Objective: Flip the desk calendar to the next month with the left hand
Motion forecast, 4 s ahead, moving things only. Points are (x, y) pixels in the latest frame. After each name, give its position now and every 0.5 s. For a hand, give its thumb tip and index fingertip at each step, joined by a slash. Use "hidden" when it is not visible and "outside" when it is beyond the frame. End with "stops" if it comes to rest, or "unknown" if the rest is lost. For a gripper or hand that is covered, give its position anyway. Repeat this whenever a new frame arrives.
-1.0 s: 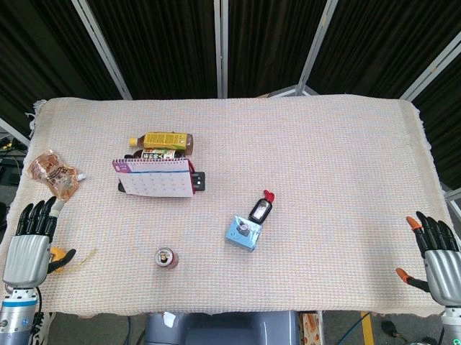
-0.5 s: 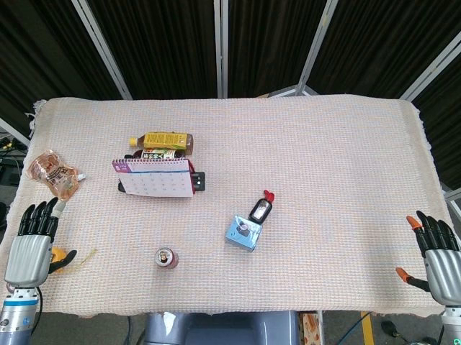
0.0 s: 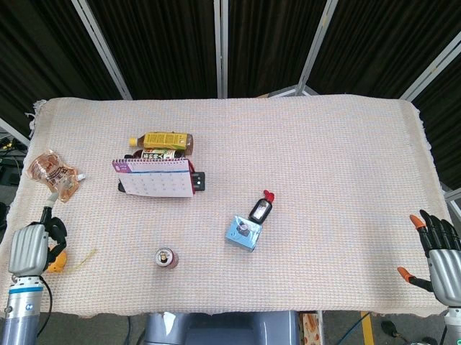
spiral desk calendar: (155, 178) (155, 178) (155, 178) (155, 178) (155, 178) (157, 175) (159, 173) (158, 162) (157, 158)
left robot hand: (63, 243)/(56, 193) (91, 232)/(92, 194) (110, 227)/(112, 190) (120, 229)/(117, 193) (126, 229)/(128, 192) (136, 222)/(136, 184) (147, 216)/(148, 179) (136, 192)/(143, 151) (131, 191)/(134, 144)

